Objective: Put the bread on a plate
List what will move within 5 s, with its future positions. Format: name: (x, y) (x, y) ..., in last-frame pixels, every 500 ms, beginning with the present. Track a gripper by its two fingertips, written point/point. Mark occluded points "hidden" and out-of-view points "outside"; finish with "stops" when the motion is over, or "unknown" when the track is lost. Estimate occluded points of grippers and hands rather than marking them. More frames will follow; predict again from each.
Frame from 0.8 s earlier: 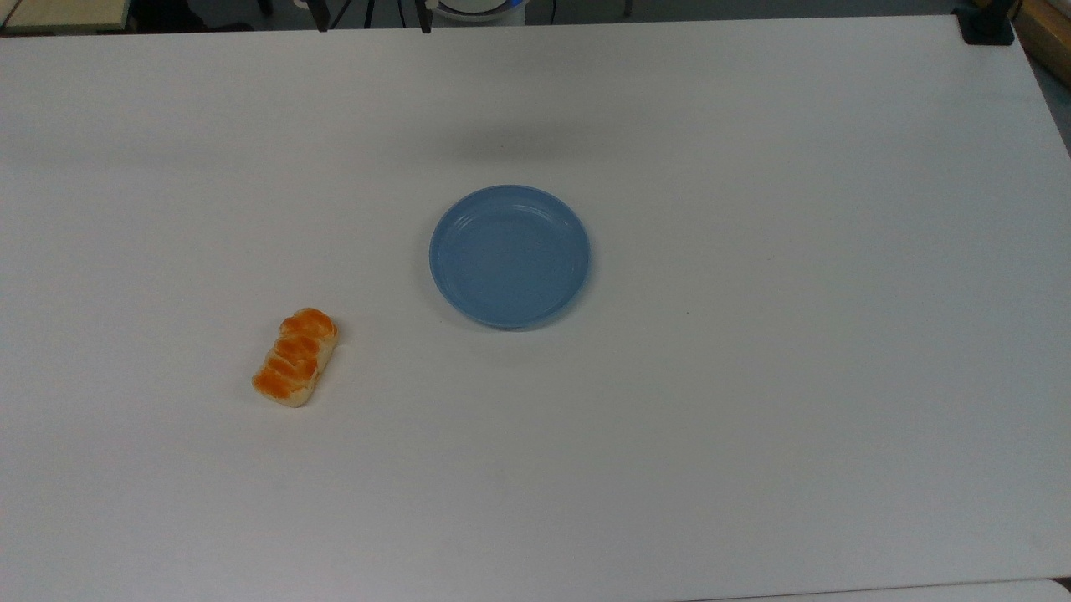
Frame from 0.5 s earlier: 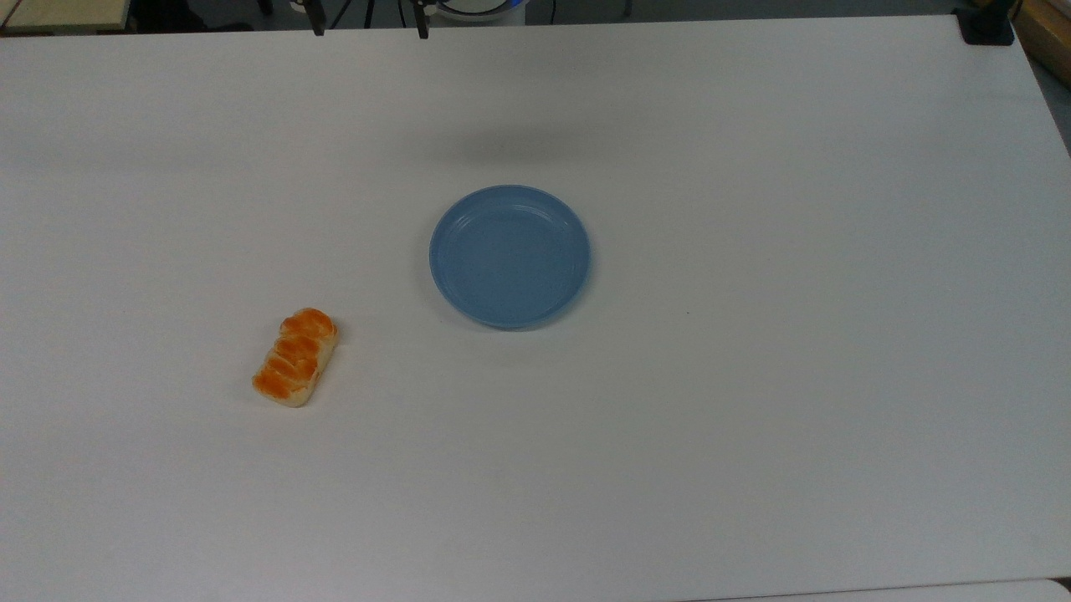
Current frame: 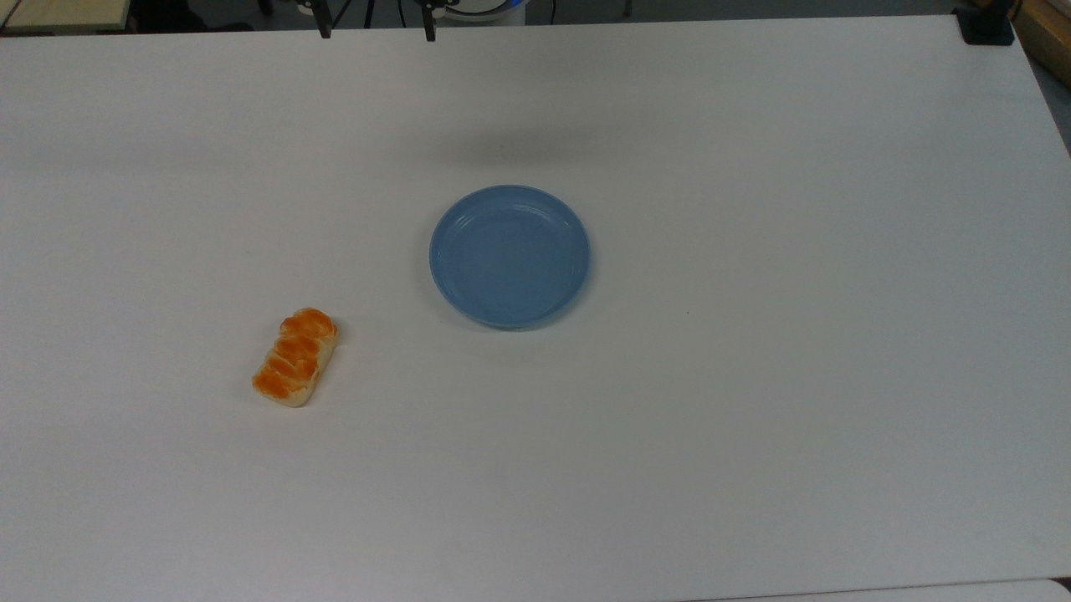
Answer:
golden bread roll: (296, 356) (296, 356) (296, 356) (296, 356) (296, 356) (296, 356) (296, 356) (295, 357) (290, 357) (292, 341) (366, 278)
gripper: (330, 30)/(425, 32) (323, 41)/(419, 44) (245, 102)/(338, 114) (266, 238)/(347, 252) (274, 285)/(351, 303) (285, 321)/(359, 338) (274, 338)/(347, 356) (260, 343)/(330, 361) (277, 352)/(320, 363) (264, 341)/(307, 352) (342, 271)/(388, 277)

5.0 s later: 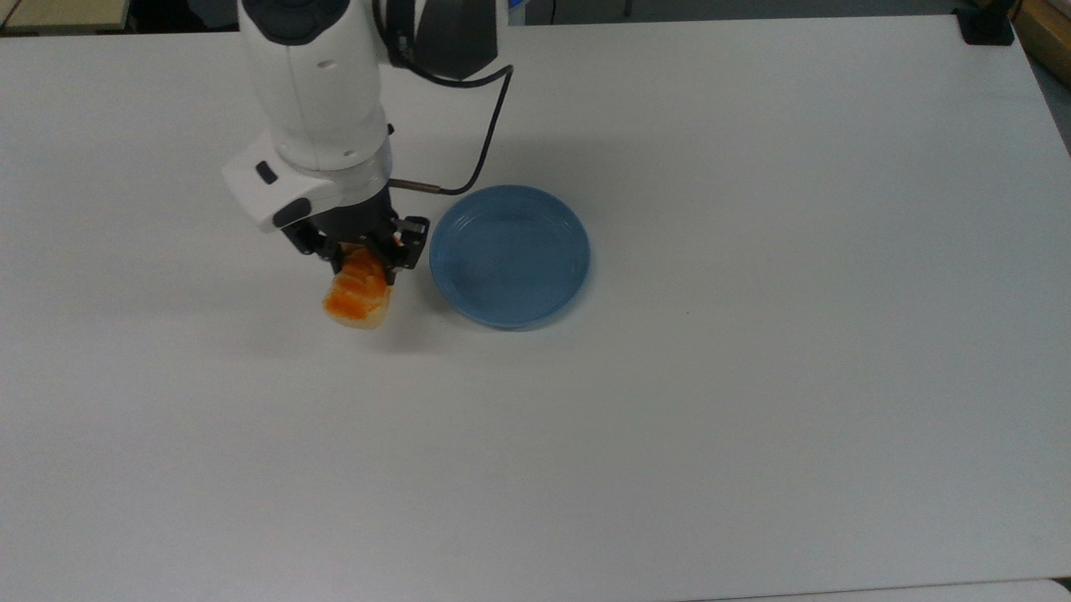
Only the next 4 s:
golden bread roll: (363, 279) (438, 249) (490, 237) (516, 239) (527, 237) stops
gripper: (338, 273)/(384, 280) (431, 232)/(476, 234) (467, 228)/(513, 230) (482, 229)/(546, 234) (464, 215)/(539, 224) (390, 118)/(475, 136) (342, 64)/(433, 79) (313, 60)/(406, 71) (299, 60)/(391, 69)

